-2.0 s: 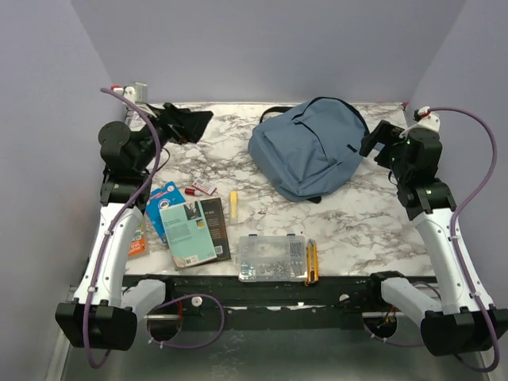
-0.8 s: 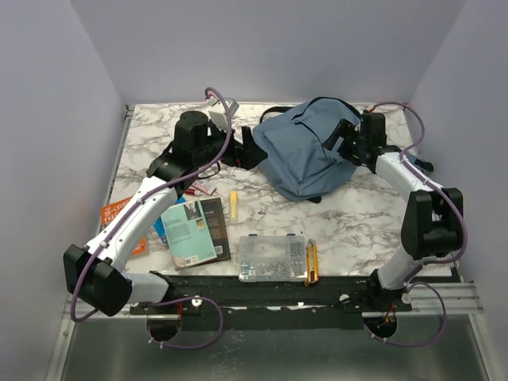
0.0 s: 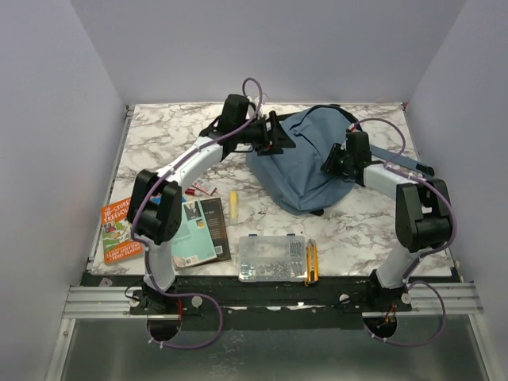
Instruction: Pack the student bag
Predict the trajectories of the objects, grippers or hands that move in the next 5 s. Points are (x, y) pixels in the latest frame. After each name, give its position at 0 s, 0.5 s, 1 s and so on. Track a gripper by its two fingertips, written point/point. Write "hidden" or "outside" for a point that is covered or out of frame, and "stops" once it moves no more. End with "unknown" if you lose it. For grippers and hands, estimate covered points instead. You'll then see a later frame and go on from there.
robot's left gripper: (283, 151)/(295, 145) (290, 147)/(296, 142) (280, 157)/(282, 156) (280, 159)/(281, 158) (278, 158)/(282, 157) (268, 134)/(287, 134) (273, 147)/(289, 145) (283, 142)/(283, 142) (279, 141)/(279, 141) (275, 138)/(275, 138) (276, 138)/(276, 137)
robot's right gripper: (323, 168)/(330, 171) (318, 140)/(328, 148) (298, 142)/(300, 148) (296, 137)/(297, 145) (294, 139)/(294, 139) (293, 140)/(293, 140) (293, 138)/(293, 138) (296, 140)/(296, 140) (304, 147)/(304, 147) (311, 175)/(311, 175) (318, 191)/(319, 192)

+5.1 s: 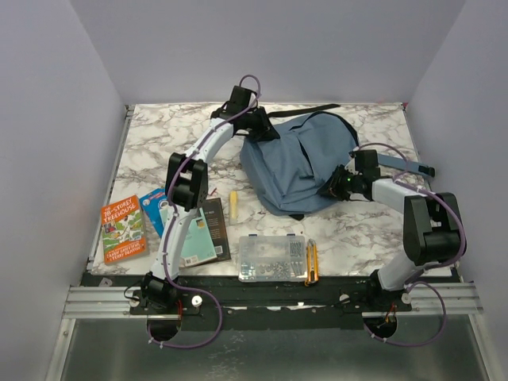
blue backpack: (298, 163) (298, 163) (300, 164) (310, 167) stops
yellow highlighter: (233, 206) (233, 206) (233, 206) (233, 206) (233, 206) (233, 206) (233, 206) hidden hidden hidden (285, 152)
robot's left gripper: (274, 137)/(277, 136) (265, 131)/(278, 126) (274, 173)/(289, 174) (275, 173)/(290, 176) (263, 159)/(279, 162) (239, 140)/(258, 142) (242, 142)/(261, 143) (244, 143)/(262, 144) (244, 143)/(262, 144) (241, 142)/(259, 143) (235, 140)/(253, 140)
robot's right gripper: (319, 192)/(322, 194) (310, 159)/(323, 163) (308, 157)/(312, 158) (325, 164)/(325, 165) (301, 146)/(316, 152) (239, 189)/(255, 191) (229, 207)/(242, 207) (227, 210)/(237, 209) (229, 210)/(237, 209) (234, 208)/(235, 208) (265, 166)/(266, 166)

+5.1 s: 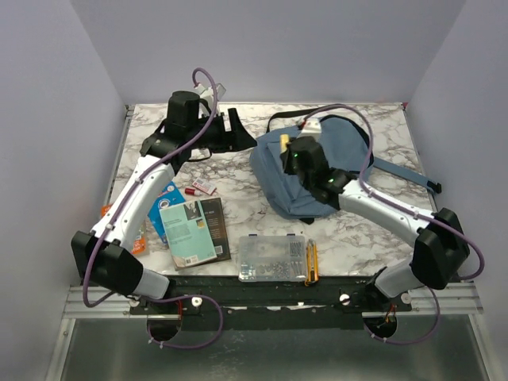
yellow highlighter: (285, 152) (309, 157) (327, 161) (321, 163) (315, 164) (319, 163) (321, 164) hidden hidden hidden hidden
robot's left gripper: (238, 144)/(256, 142) (278, 169)/(294, 168) (298, 179)/(312, 177) (289, 170)/(304, 172) (293, 177)/(296, 177) (295, 178)/(295, 178) (270, 175)/(277, 175) (270, 176)/(276, 176) (272, 178)/(279, 178) stops
robot's right gripper: (286, 156)/(288, 156) (322, 164)/(324, 164) (325, 163)/(327, 163) (321, 165)/(323, 165) (316, 166)/(317, 166) (325, 165)/(327, 164) (319, 162)/(320, 161) (307, 157)/(315, 151) (312, 154)/(315, 153) (315, 159)/(315, 159) (313, 159)/(313, 159)

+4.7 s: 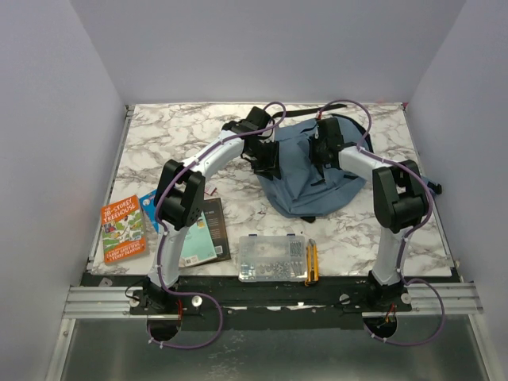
blue backpack: (313, 165) (312, 165) (312, 165) (313, 164) (314, 164) (312, 165) (310, 167) (307, 167) (304, 168) stops
robot's left gripper: (273, 179)/(280, 178) (274, 176)/(281, 175) (274, 175)/(282, 174) (275, 175)/(283, 175) (275, 178)/(283, 177) (277, 178)/(284, 178) (277, 178)/(285, 178) (277, 179)/(285, 178) (272, 169)/(284, 169) (209, 161)/(230, 154) (198, 176)/(215, 161)
robot's right gripper: (314, 159)/(314, 159) (314, 158)/(314, 158) (319, 159)/(319, 159) (321, 157)/(321, 157) (315, 157)/(315, 157) (306, 157)/(307, 157) (314, 155)/(314, 155) (311, 165)/(311, 165) (305, 159)/(306, 159) (306, 161)/(313, 162) (305, 168)/(315, 169)

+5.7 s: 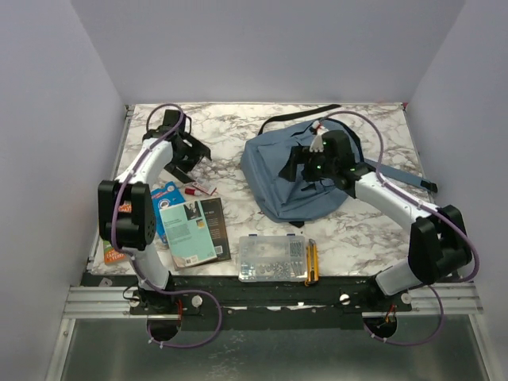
small red and white box: (204, 187) (204, 187) (204, 187) (204, 187) (204, 187) (206, 183) (214, 174) (225, 166) (227, 162) stops
robot's left gripper: (194, 180)/(208, 160) (176, 145)/(199, 130) (179, 143)/(204, 134) (183, 147)/(206, 137) (184, 147)/(207, 137) (185, 147)/(207, 138) (188, 149)/(208, 138) (210, 163)/(222, 149) (219, 163)/(225, 151) (223, 160)/(226, 154) (227, 159)/(228, 157)
robot's right gripper: (279, 174)/(299, 173) (209, 181)/(227, 169) (197, 181)/(212, 169) (201, 194)/(213, 180) (203, 192)/(213, 180) (207, 187)/(213, 181) (212, 172)/(219, 168) (229, 175)/(236, 171) (227, 169)/(234, 165) (224, 166)/(231, 163) (224, 164)/(231, 162)

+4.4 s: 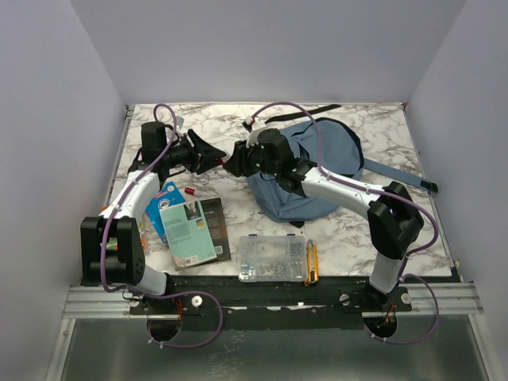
small red and white box: (226, 161) (225, 159) hidden (244, 157) (254, 154) (255, 157) (256, 162) (256, 168) (256, 171) stops
robot's left gripper: (221, 161)/(225, 153) (226, 159)/(228, 156) (229, 161)/(230, 159) (245, 155)/(246, 154) (253, 154)/(254, 153) (254, 151)/(256, 151) (258, 153)/(259, 153) (257, 167)/(259, 167) (255, 171)/(257, 171) stops
robot's right gripper: (225, 166)/(232, 163) (223, 163)/(230, 161) (219, 169)/(240, 163) (248, 183)/(264, 176) (257, 174)/(268, 170) (255, 168)/(267, 166) (259, 191)/(277, 172) (264, 181)/(271, 149) (259, 187)/(259, 154) (255, 190)/(253, 158) (250, 191)/(248, 159)

